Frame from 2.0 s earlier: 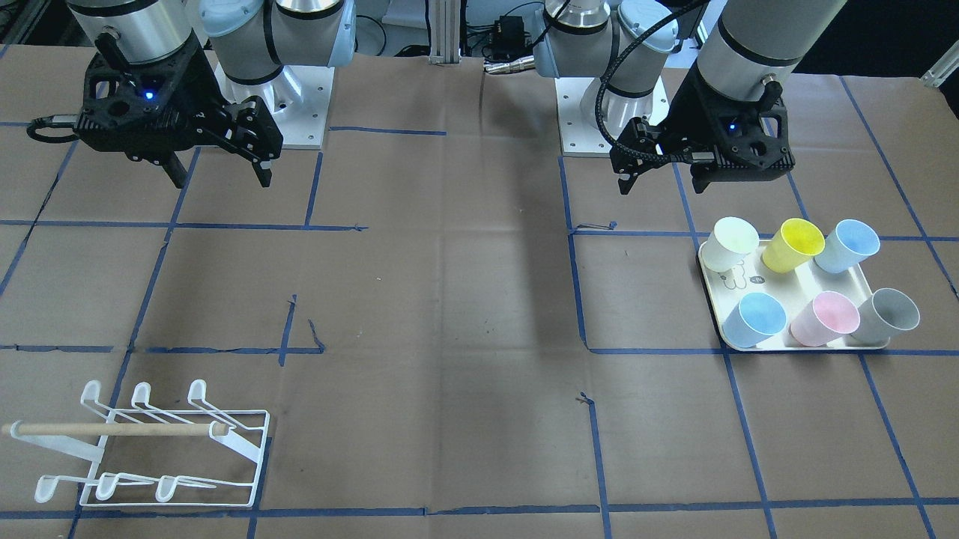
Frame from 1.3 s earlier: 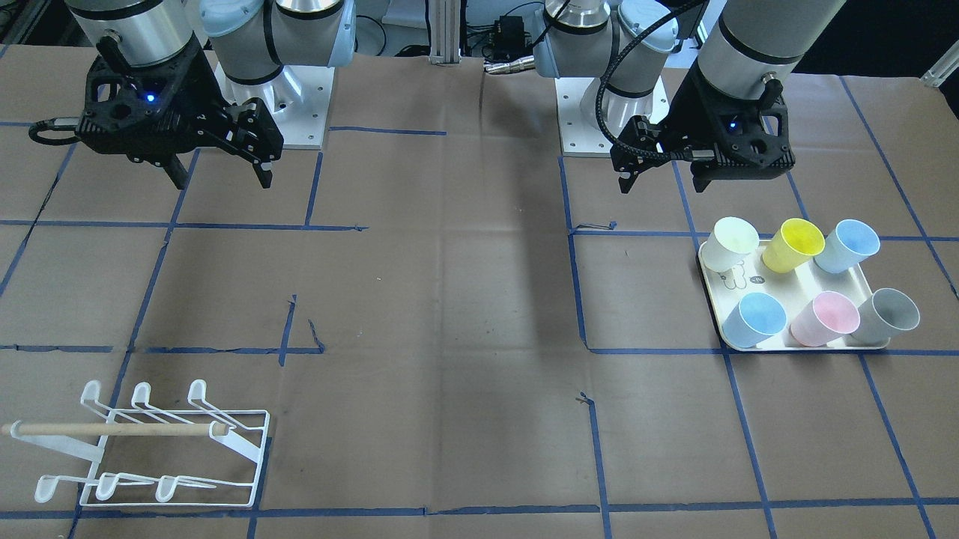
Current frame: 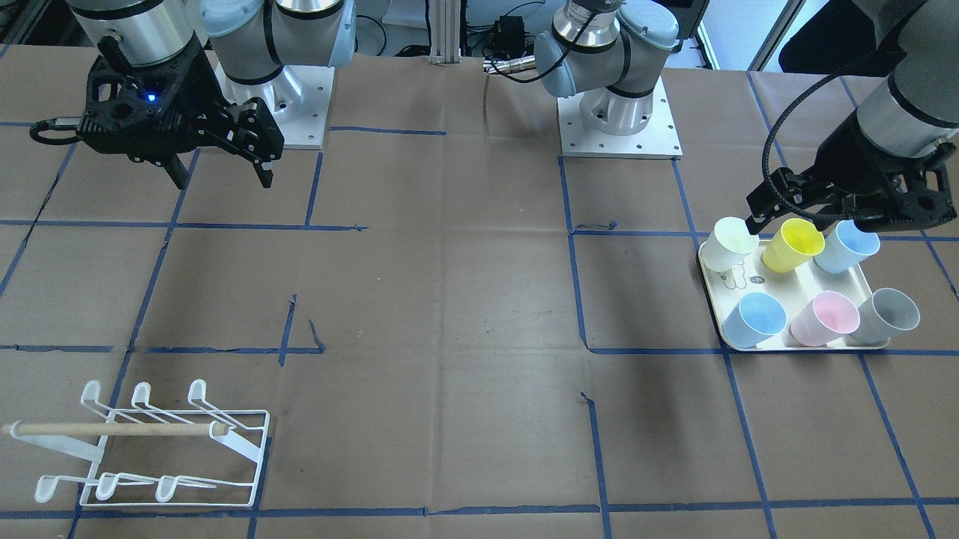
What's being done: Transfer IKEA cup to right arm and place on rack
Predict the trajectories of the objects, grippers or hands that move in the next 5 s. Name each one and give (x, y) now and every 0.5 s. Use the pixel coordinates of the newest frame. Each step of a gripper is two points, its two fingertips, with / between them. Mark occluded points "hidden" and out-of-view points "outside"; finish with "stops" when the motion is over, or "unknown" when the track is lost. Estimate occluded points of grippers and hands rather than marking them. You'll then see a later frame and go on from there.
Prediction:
light blue cup: (754, 319) (754, 319) (754, 319) (754, 319) (754, 319) (754, 319) (761, 314) (804, 289) (759, 279) (700, 278) (614, 306)
robot's left gripper: (812, 222)/(751, 226) (812, 253)/(751, 256) (778, 286)/(723, 287) (761, 300)/(710, 302) (761, 304)/(710, 306) (745, 309)/(724, 309) (753, 306)/(752, 306) (790, 275)/(789, 275) (729, 258)/(727, 258) (661, 262)/(659, 261) (604, 283)/(602, 282)
robot's right gripper: (267, 182)/(190, 184) (266, 182)/(190, 184) (267, 190)/(192, 191) (283, 224)/(209, 230) (317, 246)/(250, 256) (349, 260)/(289, 276) (366, 256)/(316, 276) (366, 225)/(336, 252) (367, 187)/(356, 221) stops

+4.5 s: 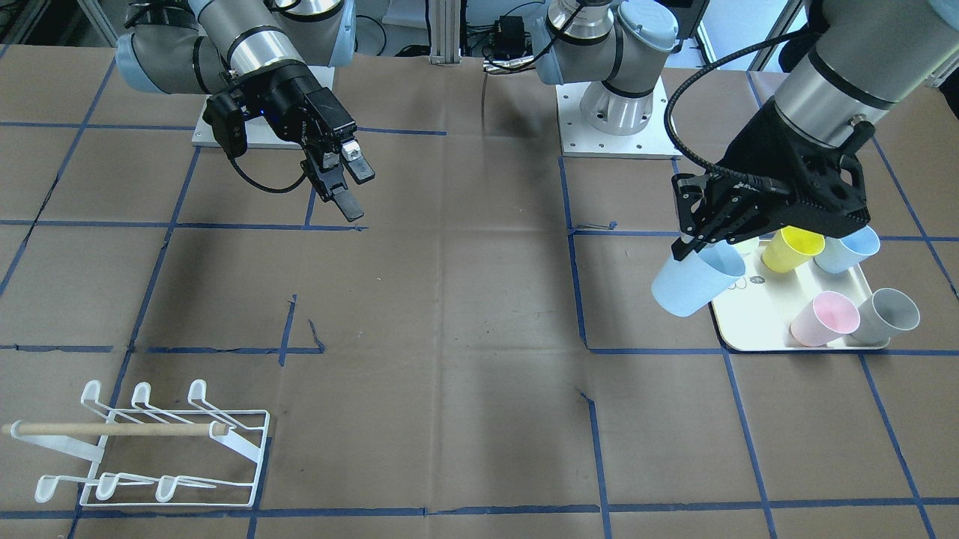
light blue cup: (698, 279) (611, 307) (556, 286) (510, 257) (484, 239) stops
robot's left gripper: (659, 263)/(658, 263) (601, 282)/(600, 281) (518, 254)/(517, 252) (496, 228)/(494, 227) (472, 209)/(470, 208) stops
robot's right gripper: (366, 181)/(359, 215) (366, 185)/(359, 218) (363, 196)/(368, 218) (363, 198)/(371, 216) (390, 203)/(392, 221) (429, 201)/(425, 217) (449, 213)/(442, 227) (456, 234)/(448, 245) (468, 249)/(457, 258) (479, 252)/(466, 260) (483, 256)/(473, 262)

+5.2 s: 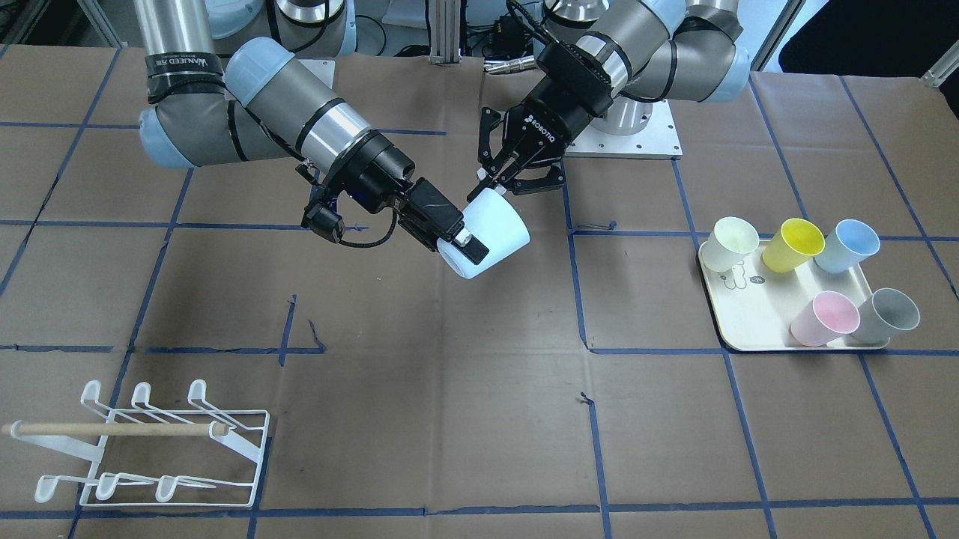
light blue cup: (485, 235) (480, 242) (475, 249) (403, 297) (297, 364) (191, 431) (155, 457) (141, 468) (128, 480) (139, 476) (175, 487)
robot's left gripper: (471, 206)/(469, 204) (491, 222)/(459, 192) (551, 237)/(492, 191) (633, 258)/(569, 222) (687, 291)/(625, 282) (689, 244)/(626, 249) (689, 195)/(622, 199) (692, 195)/(624, 197) (750, 182)/(685, 183) (775, 162)/(720, 160) (779, 173)/(727, 172)
robot's right gripper: (483, 254)/(473, 261) (483, 254)/(474, 261) (479, 263)/(469, 270) (418, 327)/(413, 333) (311, 405)/(292, 411) (204, 451)/(156, 456) (135, 507)/(68, 511) (112, 522)/(50, 520) (131, 507)/(75, 503) (153, 497)/(99, 493) (172, 491)/(101, 487)

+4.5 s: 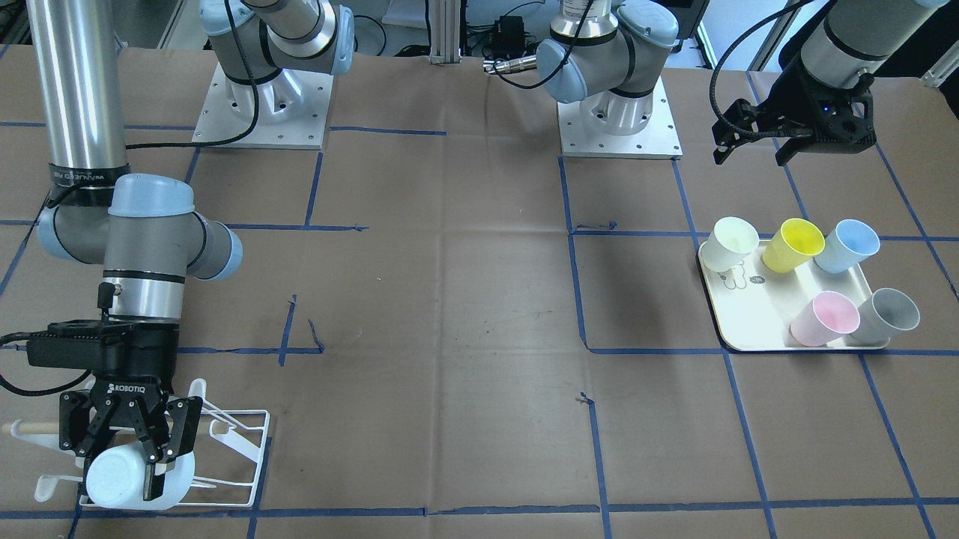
light blue cup: (139, 476) (177, 488) stops
white cup: (730, 244) (730, 244) (730, 244) (730, 244) (736, 246) (749, 249) (762, 253) (749, 267) (718, 288) (647, 304) (562, 311)
robot's left gripper: (776, 162)/(721, 160) (779, 174)/(727, 173) (759, 209)/(711, 209) (744, 232)/(698, 232) (737, 236)/(694, 236) (722, 238)/(706, 238) (735, 242)/(733, 242) (767, 238)/(765, 238) (725, 257)/(723, 256) (630, 276)/(628, 275) (546, 273)/(544, 271)
robot's right gripper: (154, 497)/(99, 493) (172, 491)/(100, 487) (175, 488)/(97, 484) (170, 467)/(84, 467) (221, 388)/(124, 398) (298, 313)/(216, 336) (335, 263)/(285, 297) (335, 218)/(309, 256) (338, 209)/(323, 248) stops

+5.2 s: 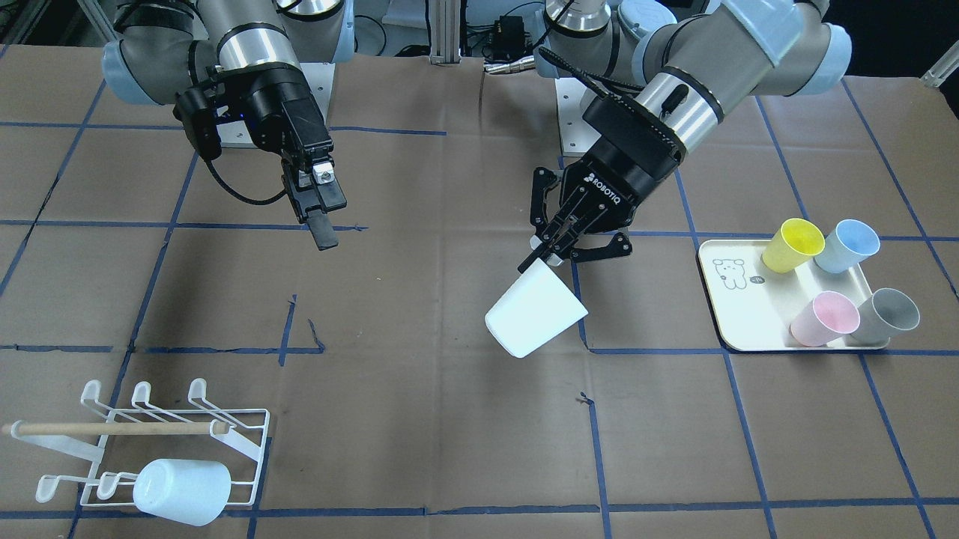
white cup: (535, 310) (511, 288) (486, 266) (483, 261) (481, 259) (481, 259) (481, 257) (481, 255) stops
robot's left gripper: (525, 275)/(523, 273) (499, 264)/(497, 262) (478, 240)/(477, 238) (472, 232)/(470, 230) (472, 231)/(470, 230) stops
robot's right gripper: (334, 210)/(330, 245) (346, 201)/(351, 233) (360, 209)/(368, 229) (378, 222)/(383, 234) (414, 227)/(412, 237) (440, 243)/(434, 247) (452, 255)/(443, 258) (471, 270)/(459, 272) (479, 276)/(466, 277) stops

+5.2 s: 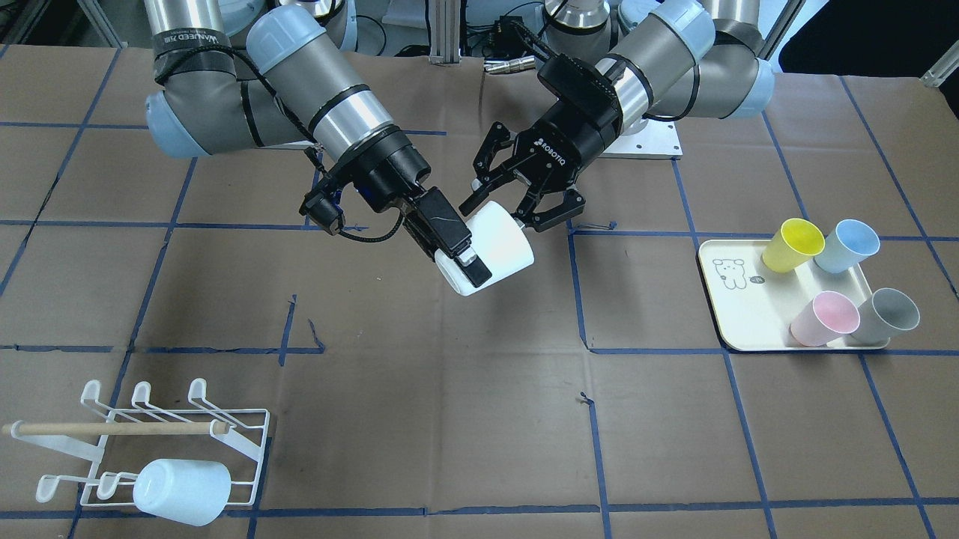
white cup: (484, 249) (457, 276) (430, 303) (298, 345) (162, 389) (33, 431) (25, 458) (17, 485) (30, 493) (52, 494) (74, 495)
robot's left gripper: (483, 237)/(464, 218) (534, 252)/(479, 203) (627, 271)/(560, 226) (706, 308)/(635, 283) (718, 279)/(648, 270) (698, 221)/(629, 220) (686, 211)/(617, 211) (706, 213)/(638, 215) (696, 212)/(628, 215) stops
robot's right gripper: (484, 279)/(473, 281) (483, 287)/(472, 288) (428, 335)/(420, 335) (301, 392)/(283, 395) (157, 424)/(114, 426) (5, 459)/outside outside outside (7, 524)/outside (22, 517)/outside (29, 508)/outside

